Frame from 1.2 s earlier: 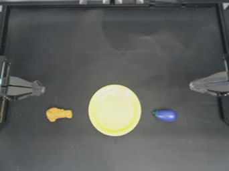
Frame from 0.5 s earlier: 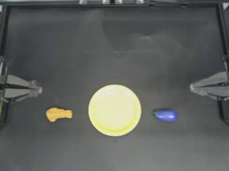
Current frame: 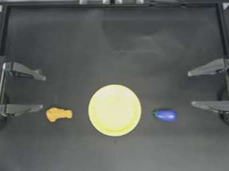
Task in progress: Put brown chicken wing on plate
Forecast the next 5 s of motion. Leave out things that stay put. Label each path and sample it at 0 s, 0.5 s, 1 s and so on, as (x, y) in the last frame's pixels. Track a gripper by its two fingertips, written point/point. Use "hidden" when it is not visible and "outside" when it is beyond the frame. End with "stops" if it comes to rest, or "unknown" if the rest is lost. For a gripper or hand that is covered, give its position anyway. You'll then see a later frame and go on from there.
brown chicken wing: (59, 114) (59, 114) (59, 114) (59, 114) (59, 114) (60, 114) (65, 114) (87, 110) (106, 107) (109, 107) (113, 107)
robot's left gripper: (44, 76)/(39, 108) (52, 77)/(52, 104) (55, 88)/(55, 113) (59, 98)/(59, 122) (64, 102)/(65, 125) (64, 105)/(65, 124) (69, 105)/(69, 124) (88, 91)/(88, 112) (114, 92)/(112, 112) (123, 95)/(121, 115) (123, 98)/(121, 117)
robot's right gripper: (198, 106)/(194, 73) (197, 103)/(193, 72) (196, 102)/(192, 71) stops

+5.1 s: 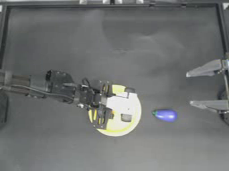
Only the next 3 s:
robot's left gripper: (123, 99)/(121, 118) (127, 95)/(125, 119) (128, 91)/(126, 116) (119, 83)/(117, 110) (105, 78)/(104, 107) (88, 75)/(87, 106) (71, 73)/(69, 103)

